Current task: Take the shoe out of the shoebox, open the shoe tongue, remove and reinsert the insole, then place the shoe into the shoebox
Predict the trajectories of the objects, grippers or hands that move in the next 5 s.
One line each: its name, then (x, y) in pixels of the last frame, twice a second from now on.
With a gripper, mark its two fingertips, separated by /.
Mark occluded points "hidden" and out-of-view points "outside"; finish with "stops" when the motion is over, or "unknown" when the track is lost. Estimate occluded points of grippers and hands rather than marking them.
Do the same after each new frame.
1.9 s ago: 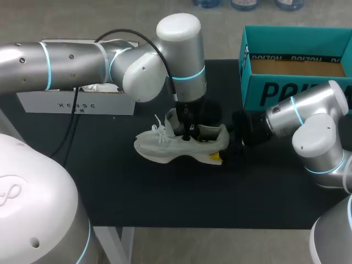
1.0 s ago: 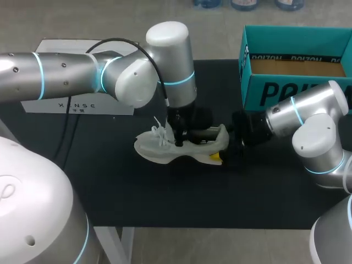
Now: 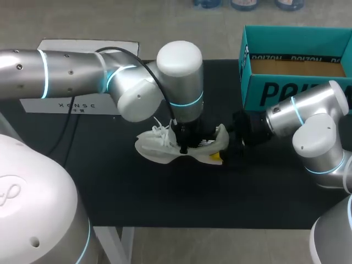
left gripper: (188, 152)/(188, 147) (190, 151)/(191, 146) (193, 150)/(194, 145) (188, 145)/(189, 140) (184, 139)/(187, 134) (192, 140)/(194, 135) (193, 143)/(195, 138) (191, 146)/(192, 142) (188, 150)/(189, 145) stops

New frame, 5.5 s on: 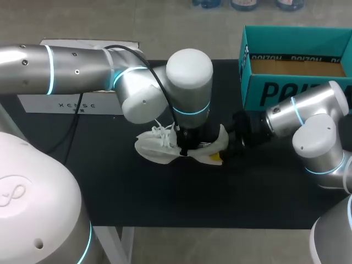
blue insole: (184, 146) (184, 146) (184, 145) (184, 145) (184, 144) (183, 142) (182, 138) stops
left gripper: (186, 152)/(187, 147) (185, 151)/(186, 146) (185, 148)/(186, 144) (187, 147)/(188, 144) (188, 147)/(189, 143) (188, 143)/(190, 139) (185, 137)/(187, 132) (183, 131)/(186, 126) (190, 129)/(194, 124) (201, 134)/(204, 124) (201, 139)/(205, 126)

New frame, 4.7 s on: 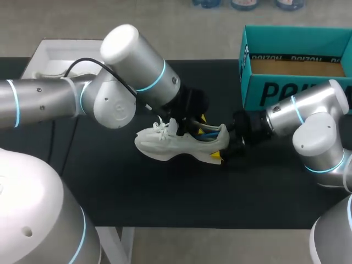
blue insole: (183, 139) (183, 139) (183, 139) (183, 139) (184, 137) (192, 131) (199, 125) (208, 119) (217, 114) (224, 110) (228, 105)
left gripper: (204, 137)/(208, 125) (199, 140)/(203, 127) (197, 143)/(201, 130) (199, 144)/(202, 132) (201, 136)/(202, 132) (206, 127)/(207, 123) (211, 118)/(212, 114) (219, 109)/(220, 106) (228, 102)/(228, 99) (234, 97)/(234, 94) (232, 92)/(231, 88)

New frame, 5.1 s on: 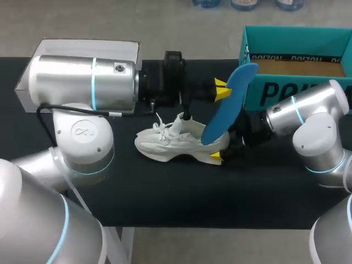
blue insole: (229, 104) (228, 100) (227, 96) (227, 91) (236, 100) (233, 109) (225, 108) (216, 99) (218, 91) (229, 90) (234, 93)
left gripper: (232, 91)/(230, 86) (229, 86)/(228, 81) (227, 81)/(226, 76) (225, 76)/(223, 70) (232, 82)/(230, 76) (230, 91)/(228, 85) (222, 88)/(220, 83) (213, 76)/(212, 71) (213, 68)/(212, 63) (221, 68)/(218, 63) (225, 71)/(222, 65)

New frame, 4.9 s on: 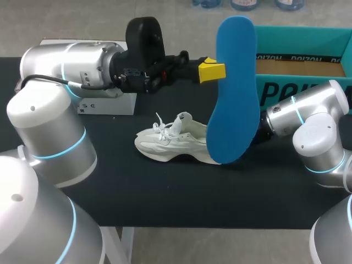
right gripper: (211, 156)/(210, 137) (212, 158)/(209, 136) (213, 160)/(209, 134) (220, 156)/(212, 131) (222, 147)/(212, 124) (224, 140)/(215, 121) (224, 143)/(216, 123) (224, 143)/(216, 123) (224, 140)/(217, 121) (224, 138)/(218, 119) (218, 140)/(213, 121)

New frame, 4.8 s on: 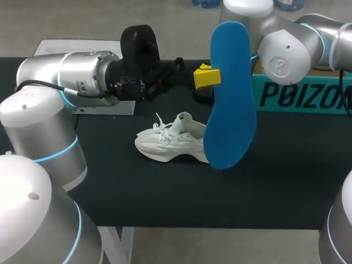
white sneaker: (182, 140) (182, 140) (182, 140) (182, 140) (183, 142) (189, 137) (192, 135) (195, 133) (199, 131) (198, 132) (198, 134)
right gripper: (223, 137)/(217, 119) (209, 143)/(207, 125) (199, 145)/(199, 129) (197, 143)/(197, 134) (197, 142)/(198, 136) (200, 133)/(203, 130) (201, 134)/(205, 131) (203, 134)/(206, 132) (204, 135)/(208, 133) (201, 129)/(209, 130) (199, 124)/(210, 128)

